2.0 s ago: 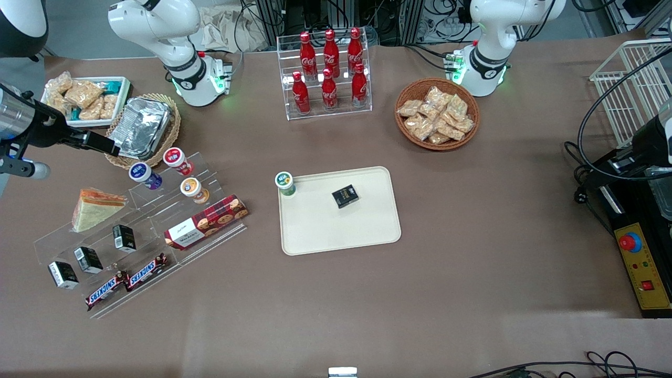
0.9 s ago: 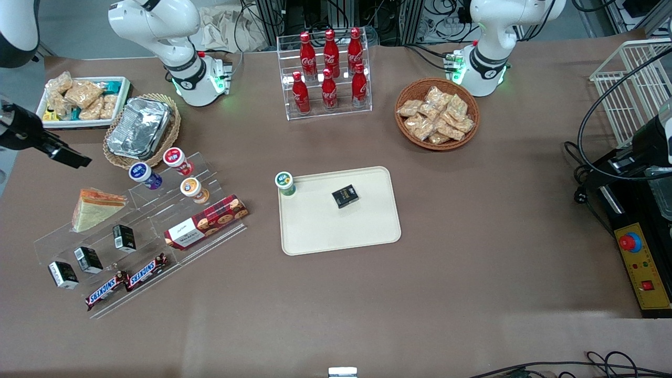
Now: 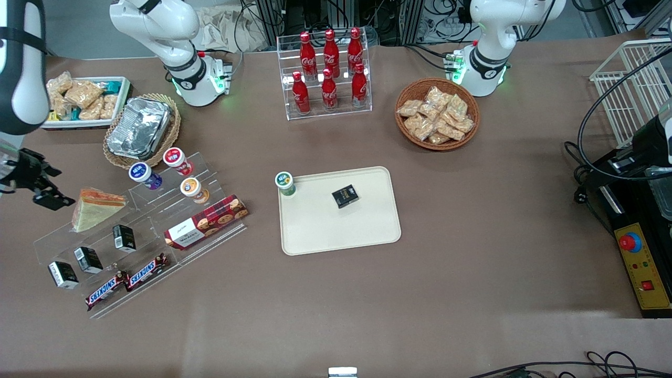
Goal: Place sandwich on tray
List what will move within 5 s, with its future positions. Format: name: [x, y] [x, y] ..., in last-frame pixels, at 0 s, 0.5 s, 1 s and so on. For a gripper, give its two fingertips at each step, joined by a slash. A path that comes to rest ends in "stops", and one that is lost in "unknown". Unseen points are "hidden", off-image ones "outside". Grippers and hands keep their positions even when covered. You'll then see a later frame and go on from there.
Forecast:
wrapped triangular sandwich: [97, 208] [97, 208] [97, 208] [97, 208] [86, 211] [79, 206] [103, 198] [171, 200] [238, 201] [299, 203] [342, 206]
gripper: [60, 176]/[72, 203] [79, 178]/[91, 203] [85, 184]/[96, 208] [91, 188]/[100, 209] [92, 198]/[96, 206] [71, 190]/[74, 194] [102, 182]/[107, 186] [173, 177]/[180, 180] [234, 182]/[241, 182] [303, 184]/[310, 183] [332, 193]/[337, 190]

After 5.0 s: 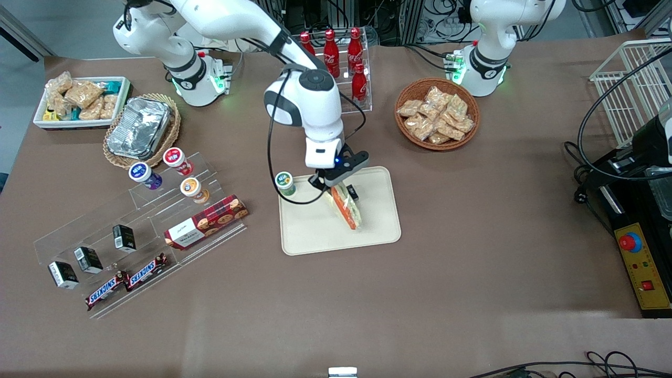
wrapped triangular sandwich: [343, 206] [345, 208] [339, 220] [338, 224] [338, 227] stops
gripper: [332, 194]/[337, 190] [333, 200]/[336, 196] [327, 216]/[329, 211] [322, 225]/[323, 220] [325, 228]/[324, 224] [325, 230]/[325, 222] [323, 237]/[325, 213] [307, 224]/[316, 197] [245, 194]/[274, 176] [145, 216]/[183, 209] [83, 194]/[120, 193]

